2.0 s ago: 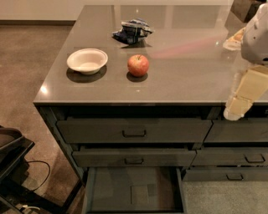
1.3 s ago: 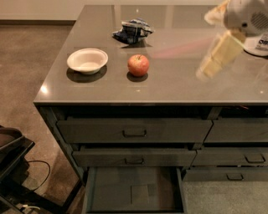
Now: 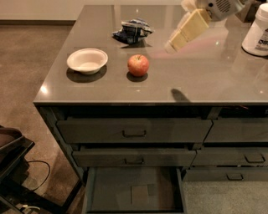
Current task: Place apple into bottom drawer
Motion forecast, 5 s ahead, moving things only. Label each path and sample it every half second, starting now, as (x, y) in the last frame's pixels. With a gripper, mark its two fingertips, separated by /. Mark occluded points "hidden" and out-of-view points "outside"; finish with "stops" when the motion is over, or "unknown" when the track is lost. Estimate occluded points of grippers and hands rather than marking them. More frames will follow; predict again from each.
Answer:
red apple: (138, 66) (138, 66) (138, 66) (138, 66) (138, 66) (138, 66) (138, 66) (138, 66) (137, 67) (142, 69) (148, 71)
robot gripper: (168, 50)/(183, 4) (161, 58)/(179, 15) (151, 63)/(170, 23) (142, 66)/(160, 27) (139, 68)/(155, 31) (136, 76)/(150, 43) (133, 78)/(149, 49) (131, 77)/(143, 55) (132, 73)/(137, 61) (139, 75)/(143, 62) (145, 78)/(149, 63)

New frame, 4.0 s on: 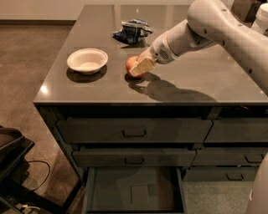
red apple: (137, 67) (142, 69) (148, 71) (154, 76) (159, 88) (163, 103) (163, 128) (162, 153) (160, 163) (156, 170) (149, 181)
robot gripper: (132, 73)/(137, 61) (139, 75)/(143, 62) (145, 78)/(149, 63) (151, 83)/(155, 68) (155, 95)/(159, 80) (157, 111)/(162, 97) (156, 136)/(161, 123) (154, 160)/(160, 149) (152, 168)/(158, 158) (149, 174)/(155, 165) (142, 184)/(147, 177)

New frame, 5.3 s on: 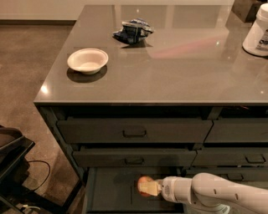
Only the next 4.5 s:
red apple: (146, 186) (145, 188) (143, 191) (142, 192) (141, 192) (141, 193) (141, 194) (142, 195) (150, 199) (163, 204)
robot gripper: (140, 187)/(145, 183) (139, 188)/(144, 185) (137, 190)/(141, 188) (136, 191)/(140, 190) (135, 191)/(140, 191) (135, 190)/(140, 192) (135, 191)/(140, 193) (136, 192)/(140, 194) (135, 192)/(145, 195) (135, 191)/(153, 197)

